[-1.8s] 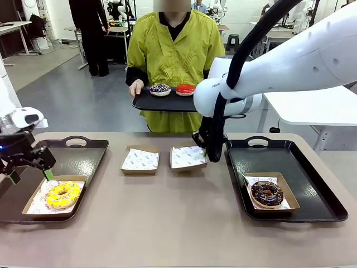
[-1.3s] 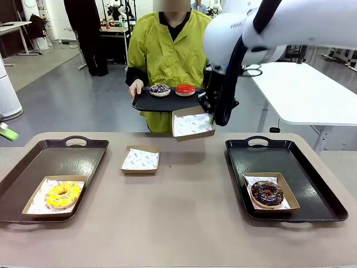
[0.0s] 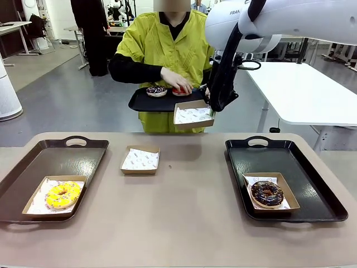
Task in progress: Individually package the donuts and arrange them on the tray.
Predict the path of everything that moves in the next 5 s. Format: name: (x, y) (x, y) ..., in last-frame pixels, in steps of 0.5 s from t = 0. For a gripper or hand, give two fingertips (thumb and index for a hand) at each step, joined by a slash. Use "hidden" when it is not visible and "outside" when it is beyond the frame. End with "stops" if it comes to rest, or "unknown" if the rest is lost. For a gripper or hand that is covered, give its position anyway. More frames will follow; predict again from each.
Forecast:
paper-lined cardboard box: (194, 115) (195, 115) (195, 115) (194, 116) (194, 117) (210, 114) (235, 119) (258, 129) (277, 137) stops
red glazed donut: (181, 90) (180, 81) (183, 85) (193, 115) (192, 116) (207, 114) (230, 119) (252, 129) (271, 137) stops
hand on the left: (180, 89)/(191, 92) (175, 81)/(190, 82) (173, 85)/(193, 84) (184, 112)/(199, 114) (154, 95)/(155, 100) (131, 91)/(125, 97) (129, 95)/(124, 99) (131, 94)/(126, 98) (134, 92)/(129, 98) (142, 89)/(134, 94) (143, 90)/(136, 95)
hand on the right: (206, 94)/(209, 99) (207, 94)/(209, 99) (208, 94)/(210, 99) outside (206, 94)/(209, 99) (201, 96)/(205, 101) (198, 98)/(203, 101) (200, 98)/(205, 101) (202, 97)/(207, 101) (208, 95)/(213, 99) (208, 96)/(214, 100)
robot's left gripper: outside outside outside outside outside outside (8, 102)/outside (72, 114)/(46, 126) (107, 128)/(81, 132) (124, 143)/(99, 143) (121, 139)/(96, 140)
robot's right gripper: (213, 116)/(212, 116) (212, 116)/(212, 115) (212, 116)/(212, 115) (212, 116)/(212, 115) (212, 116)/(212, 115) (220, 113)/(219, 113) (277, 116)/(277, 116) (295, 130)/(295, 130) (294, 136)/(293, 136) stops

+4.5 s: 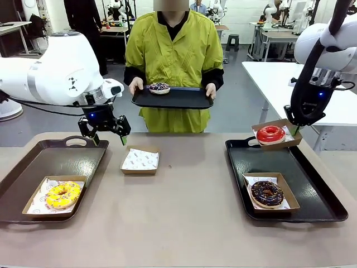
paper-lined cardboard box: (277, 135) (277, 135) (276, 136) (270, 142) (268, 150) (267, 153) (266, 153) stops
paper-lined cardboard box: (141, 160) (141, 160) (141, 160) (141, 160) (141, 160) (141, 160) (141, 160) (141, 160) (140, 160) (140, 160) (140, 132)
red glazed donut: (271, 135) (271, 135) (270, 136) (265, 143) (262, 151) (261, 154) (261, 154) stops
robot's left gripper: (124, 143)/(99, 143) (121, 139)/(96, 140) (121, 140)/(96, 140) (131, 143)/(106, 143) (133, 147)/(110, 147) (135, 152)/(112, 152) (131, 157)/(117, 157) (132, 157)/(119, 157) (126, 157)/(125, 157) (126, 155)/(126, 155) (124, 124)/(123, 124)
robot's right gripper: (294, 135)/(294, 135) (294, 135)/(294, 135) (293, 135)/(293, 135) (286, 143)/(285, 143) (284, 150)/(284, 150) (282, 154)/(281, 154) (287, 155)/(274, 153) (291, 155)/(271, 152) (292, 154)/(270, 151) (295, 152)/(272, 149) (331, 141)/(315, 126)

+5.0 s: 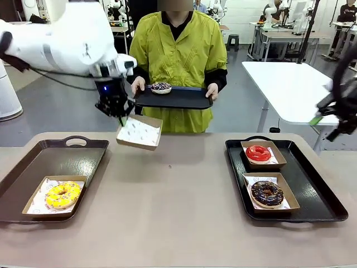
paper-lined cardboard box: (140, 132) (142, 121) (143, 109) (144, 109) (144, 109) (144, 110) (144, 111) (144, 111) (100, 121) (62, 131) (56, 138)
chocolate donut with white drizzle: (161, 88) (161, 88) (161, 88) (161, 85) (161, 77) (148, 106) (148, 110) (147, 113) (104, 122) (68, 132) (61, 140)
small flat black tray: (173, 97) (174, 97) (174, 98) (175, 98) (177, 98) (178, 99) (175, 100) (170, 100) (165, 101) (164, 101) (185, 97)
hand on the left: (143, 90)/(136, 94) (151, 89)/(154, 91) (159, 89)/(173, 88) (160, 85)/(175, 87) (159, 75)/(178, 78) (138, 100)/(161, 106) (137, 87)/(144, 93) (132, 88)/(131, 95) (128, 93)/(125, 98) (129, 97)/(124, 101) (151, 97)/(148, 104)
hand on the right: (207, 97)/(213, 100) (207, 97)/(213, 100) (208, 97)/(213, 100) (208, 97)/(214, 101) (210, 97)/(215, 101) (211, 97)/(216, 101) (208, 98)/(214, 101) (203, 99)/(209, 102) (199, 99)/(205, 102) (197, 98)/(204, 101) (212, 91)/(216, 93)
robot's left gripper: (124, 124)/(123, 124) (124, 103)/(124, 103) (127, 104)/(127, 104) (127, 103)/(127, 103) (127, 103)/(127, 103) (127, 103)/(127, 103) (127, 103)/(127, 103) (127, 103)/(127, 103) (83, 102)/(83, 102) (45, 122)/(45, 122) (40, 130)/(39, 130)
robot's right gripper: (331, 141)/(315, 126) outside outside stops

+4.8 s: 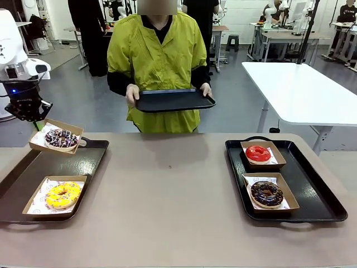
paper-lined cardboard box: (56, 137) (56, 138) (57, 141) (58, 152) (59, 157) stops
chocolate donut with white drizzle: (61, 140) (61, 140) (62, 143) (63, 154) (63, 159) stops
small flat black tray: (173, 100) (202, 93) (224, 84) (236, 79) (257, 79) (278, 84) (290, 86) (295, 92) (299, 98) (301, 100) (301, 100)
hand on the left: (138, 99)/(133, 106) (171, 94)/(171, 101) (201, 88)/(202, 93) (229, 83)/(231, 88) (259, 84)/(262, 89) (283, 89)/(287, 95) (292, 89)/(298, 95) (298, 97)/(304, 103) (303, 105)/(311, 111) (305, 109)/(313, 114) (306, 109)/(313, 114)
hand on the right: (204, 95)/(210, 99) (223, 85)/(225, 84) (234, 76)/(229, 76) (237, 71)/(233, 71) (249, 68)/(244, 69) (265, 71)/(260, 73) (273, 74)/(268, 75) (277, 80)/(277, 80) (280, 87)/(285, 84) (282, 90)/(288, 86) (282, 90)/(288, 86)
robot's left gripper: (39, 129)/(39, 129) (40, 130)/(39, 130) (40, 132)/(40, 133) (43, 146)/(43, 146) (43, 149)/(43, 150) (50, 147)/(37, 148) (55, 144)/(32, 145) (54, 143)/(31, 144) (52, 141)/(26, 146) (1, 119)/outside outside

